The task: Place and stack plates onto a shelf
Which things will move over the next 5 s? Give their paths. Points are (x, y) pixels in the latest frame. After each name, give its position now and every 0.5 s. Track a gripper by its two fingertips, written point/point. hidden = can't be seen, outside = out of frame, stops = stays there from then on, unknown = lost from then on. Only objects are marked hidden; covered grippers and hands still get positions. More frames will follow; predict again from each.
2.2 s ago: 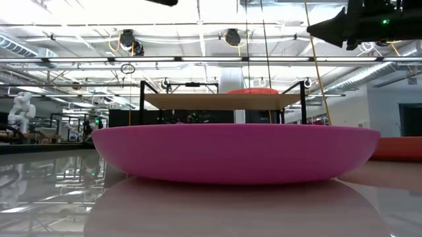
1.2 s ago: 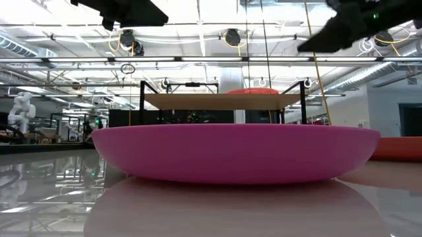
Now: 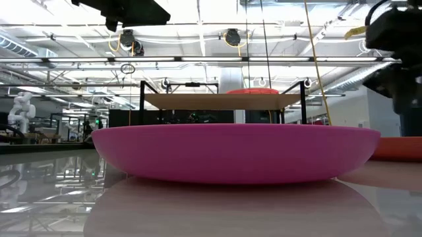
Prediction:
orange plate: (404, 149) (393, 135) (390, 136) (389, 143) (357, 118) (276, 47) (225, 43) (194, 82) (194, 86) stops
robot's left gripper: (167, 21)/(170, 17) (167, 21)/(170, 17) (167, 21)/(170, 17) (167, 21)/(170, 17) (167, 21)/(170, 17) (167, 23)/(170, 19) outside outside (147, 2)/outside (147, 3)/(150, 1) (155, 22)/(156, 20)
robot's right gripper: (420, 96)/(399, 104) outside/(409, 139) outside/(407, 138) outside/(411, 152) (385, 100)/(385, 100) (274, 2)/(274, 2) (213, 25)/(213, 25) (190, 79)/(190, 79) (190, 82)/(190, 82) (188, 80)/(190, 80) (220, 17)/(219, 18)

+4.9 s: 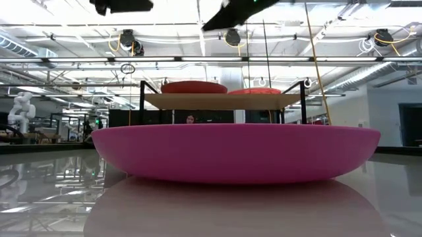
purple plate: hidden hidden hidden hidden (216, 118) (210, 103) (203, 84) (198, 75) (195, 80) (194, 84) (194, 84)
robot's left gripper: (152, 9)/(154, 7) (165, 68)/(164, 69) (172, 107)/(166, 111) (175, 146)/(168, 153) (189, 137)/(189, 138) (206, 60)/(206, 61) (195, 66)/(195, 66) (195, 66)/(195, 67) (183, 41)/(183, 40) (135, 12)/(133, 6) outside
robot's right gripper: (206, 29)/(207, 29) outside outside outside outside outside outside outside outside (297, 5)/(290, 12) (327, 51)/(309, 53)

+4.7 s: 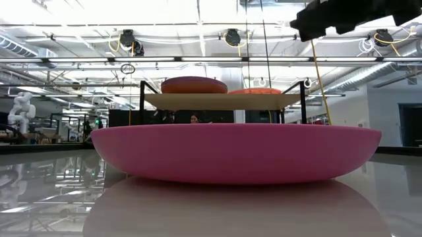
pink plate: (235, 152) (235, 152) (227, 152) (224, 88) (223, 14) (202, 24) (200, 67) (198, 72) (195, 78) (194, 81) (194, 81)
robot's left gripper: outside outside outside outside outside outside (148, 0)/outside (148, 2)/outside (134, 62)/(134, 54) (17, 97)/(5, 87) outside
robot's right gripper: (301, 12)/(291, 18) (341, 93)/(319, 91) (330, 131)/(306, 120) (303, 139)/(296, 135) (245, 32)/(245, 31) (210, 30)/(210, 30) (204, 69)/(204, 69) (202, 61)/(203, 58) (236, 3)/(233, 5) outside outside

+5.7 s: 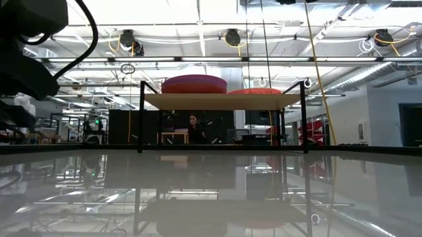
beige plate: hidden (13, 84) (189, 24) (199, 38) (199, 65) (197, 73) (195, 76) stops
robot's left gripper: outside outside (162, 31)/(162, 31) (173, 46)/(174, 45) (173, 64)/(175, 62) (170, 57)/(175, 52) (155, 12)/(157, 4) outside outside (85, 1)/(85, 1) (101, 31)/(101, 31)
robot's right gripper: outside outside outside outside outside outside outside outside outside outside (330, 20)/(326, 27)

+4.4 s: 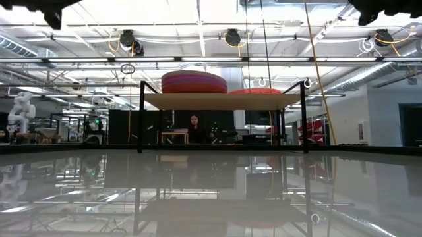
robot's left gripper: outside (97, 25)/(97, 25) (109, 53)/(109, 53) stops
robot's right gripper: outside (336, 9)/(330, 17) (328, 25)/(325, 31) (325, 39)/(325, 39) (324, 52)/(324, 53) (324, 57)/(324, 57) stops

